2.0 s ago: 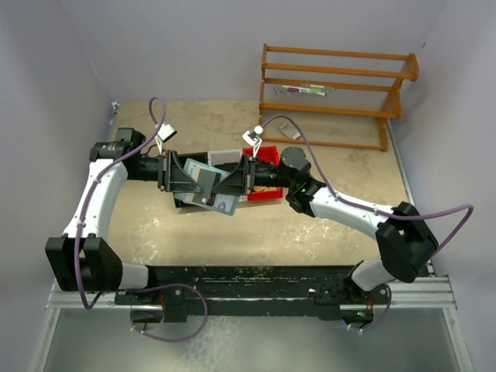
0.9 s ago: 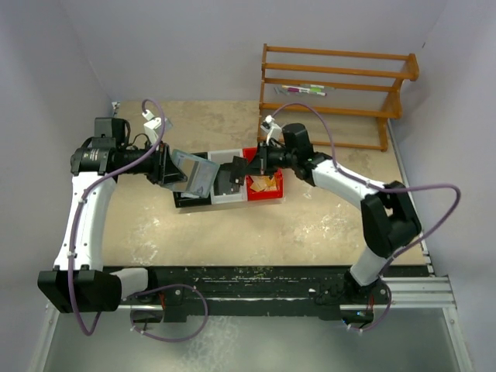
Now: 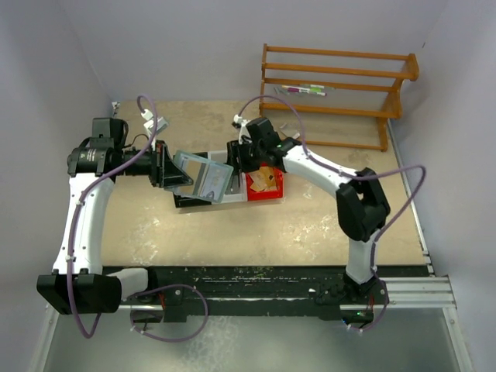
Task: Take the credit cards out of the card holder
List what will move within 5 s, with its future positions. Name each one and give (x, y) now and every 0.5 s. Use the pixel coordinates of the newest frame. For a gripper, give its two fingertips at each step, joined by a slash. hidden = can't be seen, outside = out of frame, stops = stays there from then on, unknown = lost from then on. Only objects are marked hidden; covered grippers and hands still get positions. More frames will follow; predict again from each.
light blue-green card holder: (199, 177) (201, 184) (209, 194) (211, 193) (216, 170) (211, 176) (208, 178) (207, 188) (209, 189) (213, 168) (214, 163)
silver-white credit card: (215, 182) (215, 190) (222, 201) (222, 201) (223, 185) (215, 192) (211, 194) (208, 203) (207, 205) (202, 180) (200, 172)
robot's left gripper: (192, 180)/(193, 181) (192, 187)/(193, 189) (200, 196)/(200, 198) (202, 183)/(203, 194) (203, 178)/(204, 187) (204, 178)/(203, 179) (205, 181)/(205, 181) (204, 192)/(204, 193) (203, 188)/(205, 196) (204, 186)/(203, 195) (205, 186)/(204, 189)
robot's right gripper: (224, 172)/(236, 170) (222, 157)/(229, 138) (201, 186)/(200, 171) (200, 179)/(200, 179) (222, 153)/(222, 153) (216, 156)/(216, 155) (210, 164)/(212, 151) (211, 182)/(211, 173) (210, 183)/(209, 182) (220, 157)/(220, 156) (225, 157)/(225, 157)

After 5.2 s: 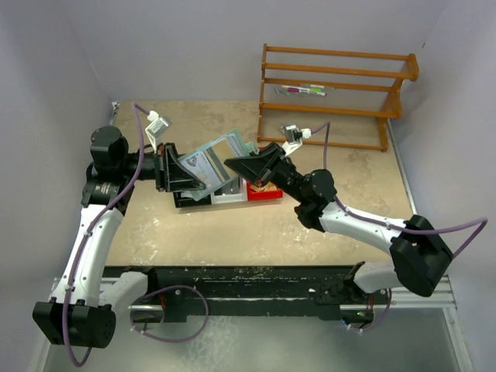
light blue-green card holder: (215, 164) (213, 165) (212, 167) (212, 175) (212, 177) (213, 178) (214, 178) (217, 178) (220, 180) (224, 176) (221, 174)
silver-white credit card: (200, 173) (199, 172) (198, 175) (199, 180) (199, 183) (200, 183) (202, 184) (203, 183) (204, 183) (209, 177) (206, 174)
robot's left gripper: (205, 184)/(205, 184) (206, 175)/(206, 175) (203, 189)/(203, 189) (201, 193)/(201, 193) (203, 196)/(203, 196) (203, 196)/(203, 196) (205, 197)/(205, 197) (205, 195)/(205, 195) (206, 191)/(206, 193) (205, 183)/(203, 185) (204, 184)/(201, 187)
robot's right gripper: (226, 159)/(226, 158) (235, 163)/(234, 155) (228, 177)/(227, 170) (237, 178)/(234, 169) (235, 174)/(232, 166) (254, 159)/(254, 149) (231, 160)/(223, 159) (233, 170)/(227, 169) (229, 177)/(229, 176) (238, 176)/(237, 175) (233, 173)/(232, 172)

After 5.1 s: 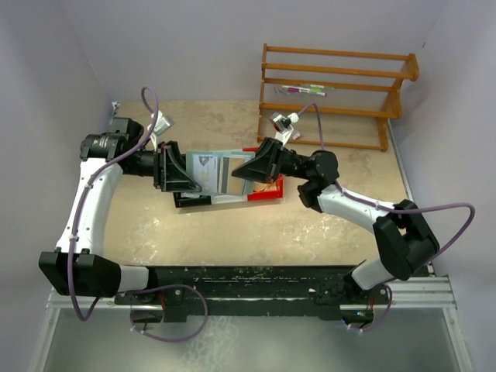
light blue-green card holder: (220, 174) (214, 178) (209, 180) (208, 181) (209, 181) (209, 181) (208, 180) (206, 183) (206, 186) (202, 185) (196, 183)
silver-white credit card: (205, 174) (201, 179) (199, 181) (199, 181) (200, 182) (199, 182) (199, 181) (202, 183) (206, 186) (214, 188) (229, 187)
robot's left gripper: (203, 184)/(201, 187) (200, 186)/(200, 186) (198, 190)/(198, 190) (198, 188)/(198, 188) (199, 190)/(199, 190) (198, 190)/(198, 190) (198, 188)/(198, 188) (199, 189)/(199, 190) (201, 192)/(201, 192) (200, 190)/(200, 190) (194, 190)/(194, 190)
robot's right gripper: (232, 173)/(231, 172) (227, 176)/(226, 175) (243, 158)/(251, 152) (212, 183)/(215, 177) (208, 184)/(210, 180) (208, 185)/(209, 182) (205, 182)/(205, 180) (205, 187)/(205, 187) (210, 189)/(210, 189) (218, 189)/(218, 189) (235, 185)/(235, 185)

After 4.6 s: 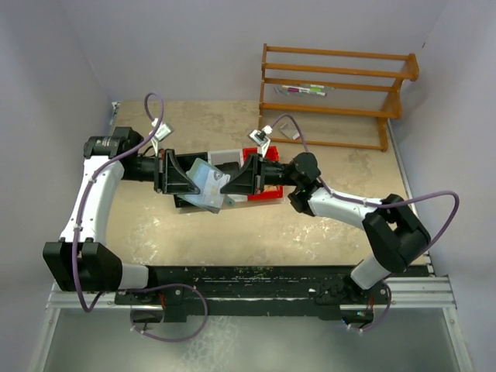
light blue-green card holder: (201, 185) (195, 183) (168, 201) (168, 213) (170, 230) stops
silver-white credit card: (215, 188) (231, 187) (220, 174) (202, 174) (195, 179) stops
robot's left gripper: (200, 190)/(200, 190) (192, 190)/(192, 190) (164, 198)/(164, 198) (168, 216)/(168, 216) (161, 226)/(162, 227) (163, 207)/(168, 218) (144, 169)/(167, 183) (141, 182)/(167, 186) (144, 188)/(170, 191) (147, 202)/(173, 205) (147, 202)/(173, 204)
robot's right gripper: (221, 189)/(221, 189) (236, 185)/(236, 185) (227, 171)/(227, 171) (200, 171)/(200, 171) (199, 176)/(199, 176) (200, 175)/(204, 174) (255, 151)/(279, 150) (334, 174)/(361, 184) (355, 186)/(382, 200) (347, 194)/(375, 205) (343, 190)/(372, 196)

